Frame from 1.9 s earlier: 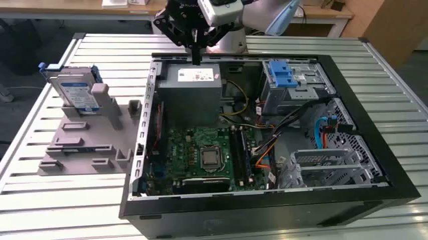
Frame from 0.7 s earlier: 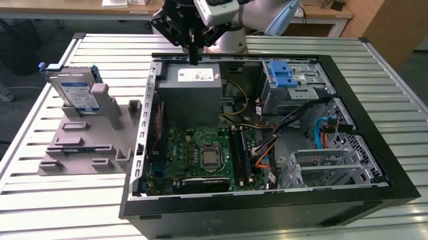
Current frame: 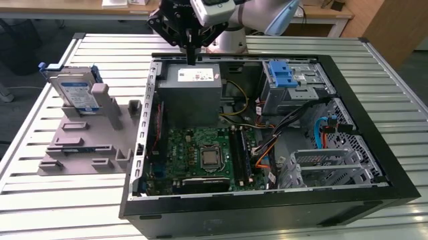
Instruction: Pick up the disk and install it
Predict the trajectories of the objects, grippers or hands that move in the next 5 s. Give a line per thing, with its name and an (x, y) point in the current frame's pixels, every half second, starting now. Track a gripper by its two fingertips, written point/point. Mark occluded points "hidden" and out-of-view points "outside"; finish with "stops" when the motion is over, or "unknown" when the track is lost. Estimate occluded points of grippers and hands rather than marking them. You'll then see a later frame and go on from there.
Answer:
black robot gripper: (190, 65)/(194, 65) (187, 65)/(191, 65) (183, 65)/(187, 65) (175, 64)/(179, 64) (166, 64)/(170, 64) (161, 64)/(165, 64) (156, 63)/(160, 63) (150, 63)/(154, 63) (144, 63)/(148, 63) (139, 62)/(143, 62) (135, 62)/(139, 62)

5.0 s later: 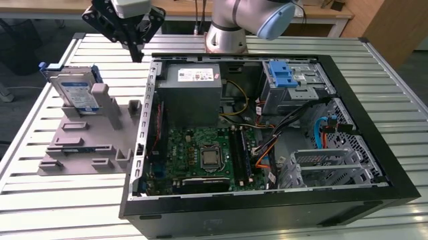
black robot gripper: (135, 62)/(139, 62) (130, 61)/(134, 61) (126, 61)/(130, 61) (121, 60)/(125, 60) (117, 60)/(121, 60) (112, 59)/(116, 59) (108, 59)/(112, 59) (105, 58)/(109, 58) (102, 58)/(107, 58) (100, 57)/(105, 57) (98, 56)/(103, 56)

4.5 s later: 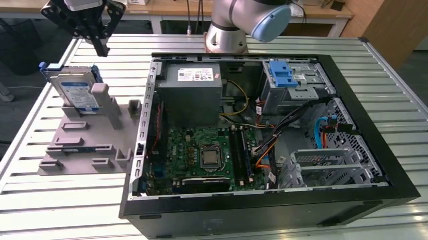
black robot gripper: (100, 57)/(105, 57) (98, 56)/(103, 56) (96, 55)/(101, 55) (94, 55)/(99, 55) (93, 55)/(98, 55) (93, 55)/(97, 55) (92, 55)/(97, 55) (91, 55)/(96, 55) stops

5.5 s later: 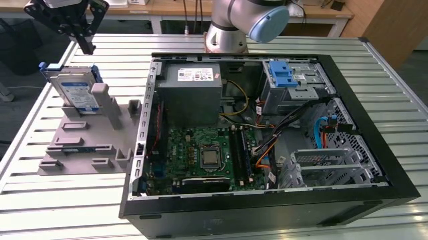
black robot gripper: (86, 55)/(91, 55) (82, 55)/(86, 55) (78, 55)/(82, 55) (75, 55)/(79, 55) (71, 55)/(76, 55) (67, 55)/(72, 55) (62, 56)/(67, 56) (57, 56)/(61, 56) (51, 57)/(56, 57) (45, 57)/(50, 57) (43, 58)/(48, 58)

